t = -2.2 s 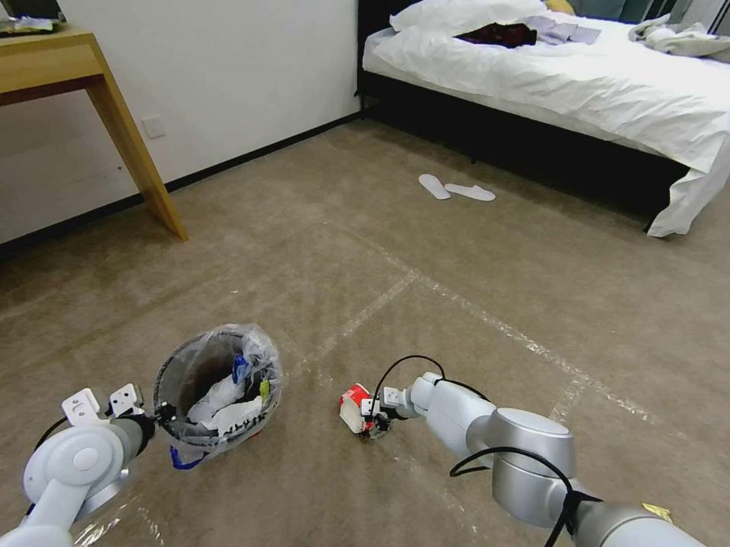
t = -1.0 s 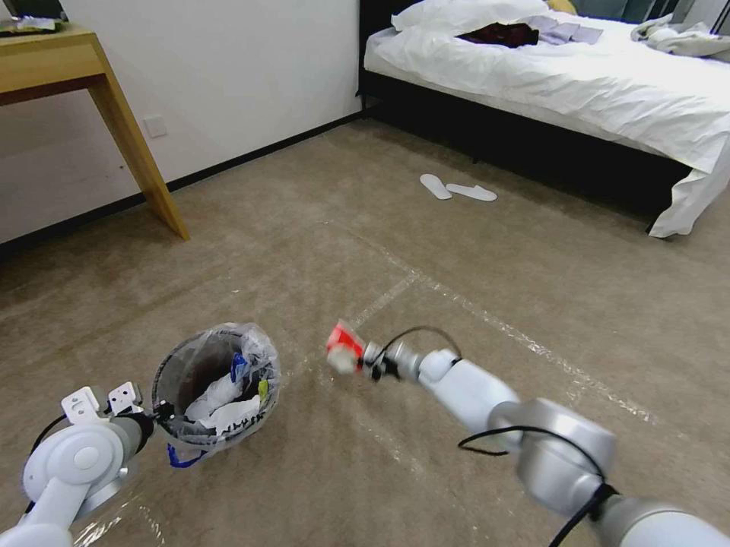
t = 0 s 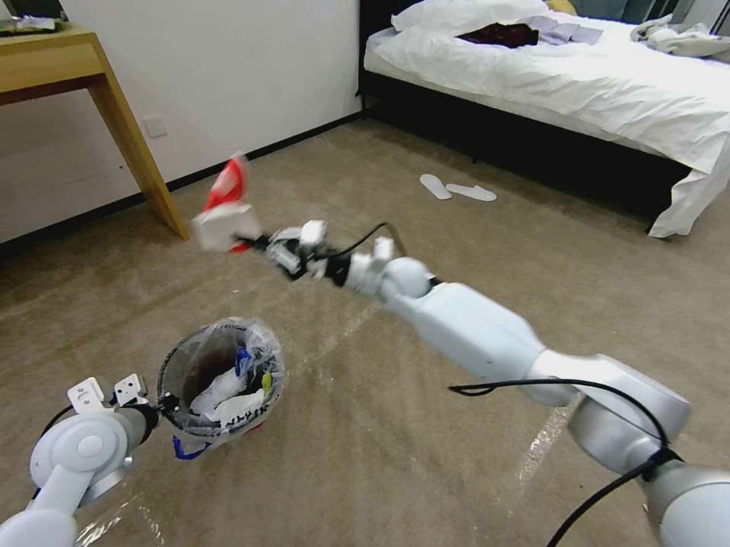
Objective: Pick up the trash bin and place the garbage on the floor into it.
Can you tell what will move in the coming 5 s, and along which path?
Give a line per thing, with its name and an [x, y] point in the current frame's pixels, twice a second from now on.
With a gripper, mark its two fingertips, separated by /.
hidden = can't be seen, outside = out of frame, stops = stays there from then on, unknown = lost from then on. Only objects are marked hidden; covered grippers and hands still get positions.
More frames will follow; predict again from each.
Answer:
red and white paper cup: [226, 209] [188, 271] [162, 322] [178, 328] [195, 335] [201, 351] [207, 373] [212, 392] [211, 395] [201, 399] [185, 411]
trash bin with plastic liner: [220, 384] [219, 385] [217, 386] [215, 384] [213, 382] [211, 379] [210, 377] [210, 377] [207, 379] [197, 383] [183, 394]
robot's left gripper: [177, 401]/[178, 401] [176, 403]/[176, 403] [174, 403]/[175, 402] [172, 403]/[173, 403] [171, 401]/[171, 400] [172, 398]/[173, 398] [169, 398]/[170, 398] [168, 398]/[169, 397] [165, 399]/[166, 399] [149, 406]/[150, 405] [137, 416]/[137, 416]
robot's right gripper: [251, 225]/[251, 225] [178, 313]/[178, 313] [179, 342]/[179, 342] [196, 347]/[196, 347] [210, 350]/[210, 350] [217, 364]/[217, 364] [218, 363]/[216, 389] [217, 343]/[212, 393] [258, 176]/[223, 219] [459, 160]/[411, 170] [566, 259]/[511, 260]

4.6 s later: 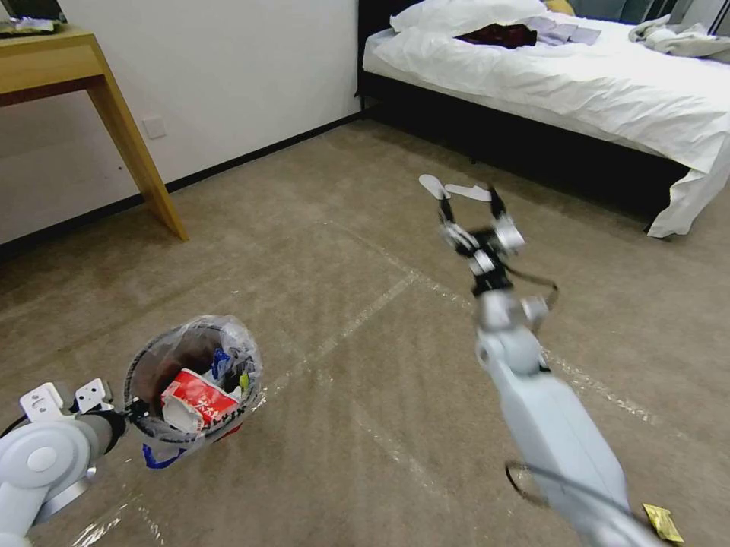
red and white paper cup: [197, 402] [182, 414] stops
trash bin with plastic liner: [194, 385] [180, 397] stops
robot's left gripper: [148, 407]/[149, 406] [133, 419]/[134, 418] stops
robot's right gripper: [479, 173]/[431, 181] [574, 274]/[517, 275] [586, 317]/[525, 314] [569, 324]/[512, 322] [562, 330]/[506, 329] [554, 333]/[499, 333] [550, 334]/[494, 335] [547, 335]/[492, 336] [544, 336]/[490, 337] [542, 336]/[488, 338] [536, 335]/[482, 337]

